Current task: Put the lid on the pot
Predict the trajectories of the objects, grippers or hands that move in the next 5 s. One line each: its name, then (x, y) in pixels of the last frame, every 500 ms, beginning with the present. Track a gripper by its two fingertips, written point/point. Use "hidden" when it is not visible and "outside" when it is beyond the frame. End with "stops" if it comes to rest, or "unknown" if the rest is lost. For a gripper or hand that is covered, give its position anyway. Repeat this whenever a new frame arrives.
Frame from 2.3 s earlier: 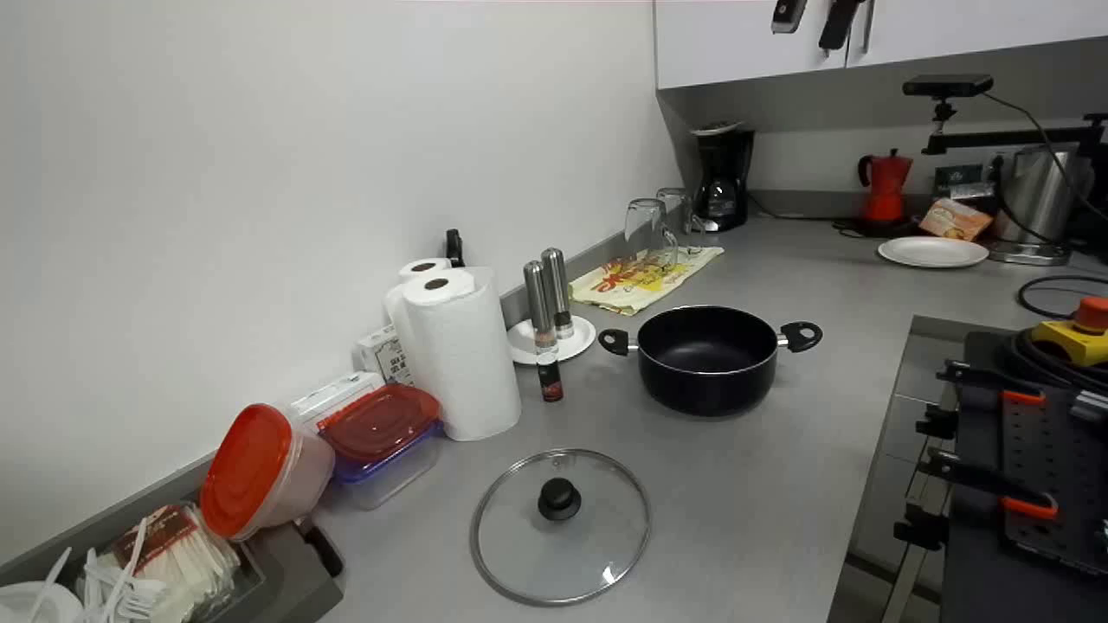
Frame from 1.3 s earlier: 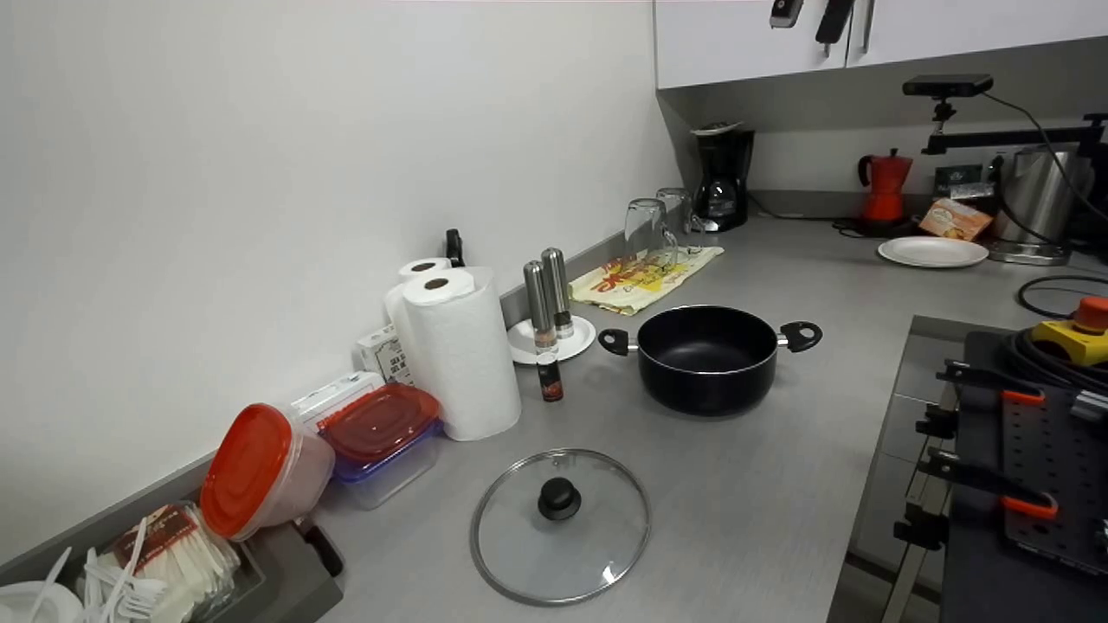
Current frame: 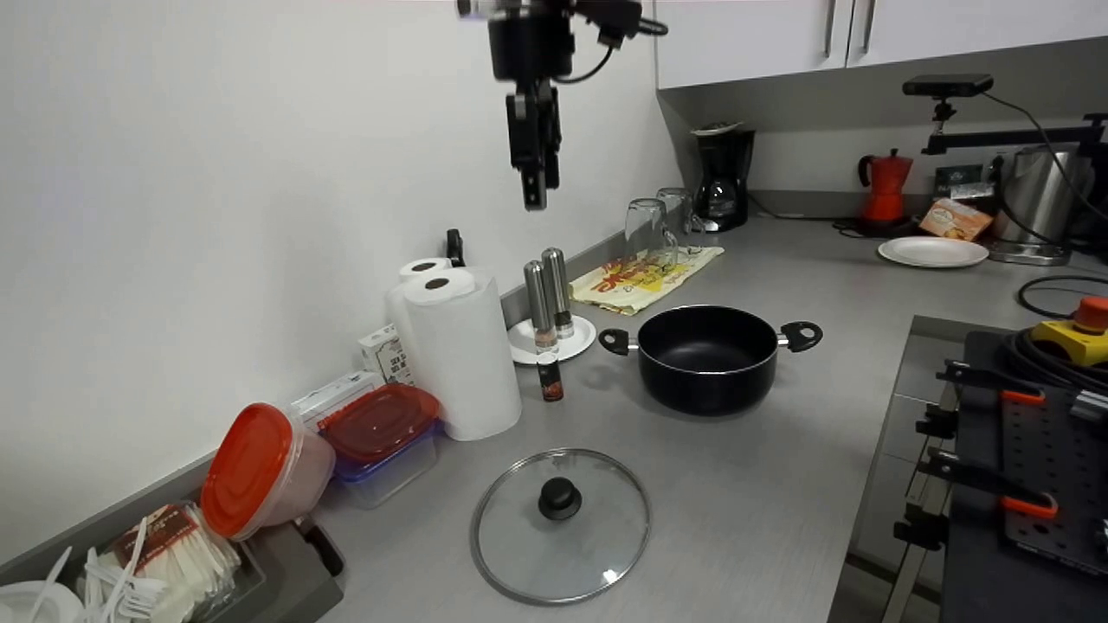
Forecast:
gripper: (548, 181)/(534, 202) (589, 296)/(587, 329) (629, 376)/(642, 422) (535, 385)/(521, 437) (559, 426)/(537, 478) (567, 453)/(543, 509) (574, 443)/(550, 494) (550, 434)/(522, 482) (557, 438)/(528, 486) (569, 467)/(536, 514) (570, 470)/(535, 516)

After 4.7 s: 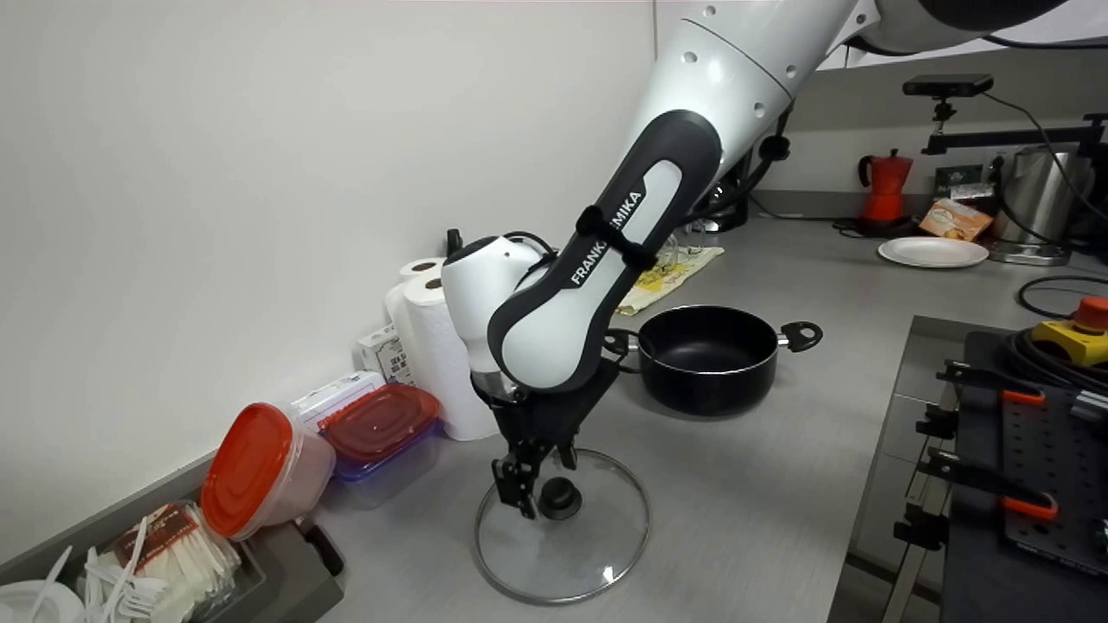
glass lid with black knob: (561, 524) (561, 524) (561, 524) (560, 523) (554, 518) (524, 459) (497, 349) (540, 232) (635, 177) (707, 214) (723, 256)
gripper: (569, 470)/(535, 517) (573, 471)/(538, 518) (577, 480)/(548, 521) (573, 489)/(555, 514) (571, 489)/(554, 514) (539, 437)/(520, 460) (506, 318)/(484, 337) (550, 192)/(528, 204) (659, 137)/(641, 147) (722, 186)/(705, 197) (741, 248)/(725, 261)

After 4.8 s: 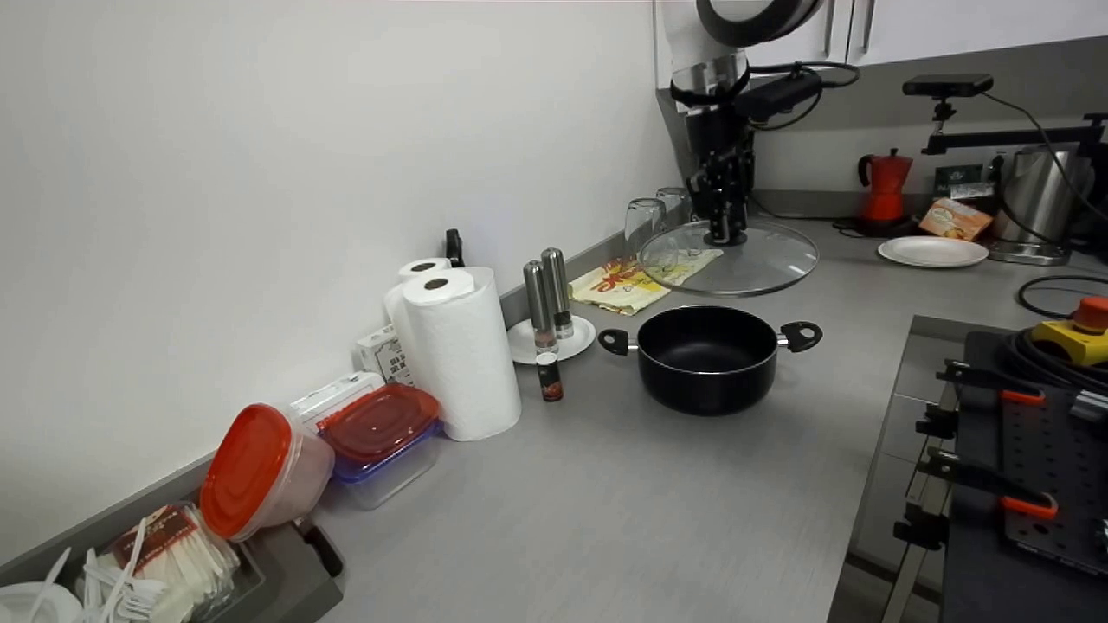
glass lid with black knob: (727, 256) (717, 257) (708, 258) (696, 269) (697, 288) (702, 313) (701, 327) (698, 332) (698, 334) stops
gripper: (739, 230)/(722, 241) (737, 261)/(722, 273) (723, 239)/(708, 249) (704, 244)/(688, 253) (708, 268)/(694, 278) (712, 292)/(697, 302) (713, 310)/(699, 321) (709, 311)/(694, 321) (709, 312)/(694, 322) (712, 313)/(697, 323) (719, 316)/(705, 326)

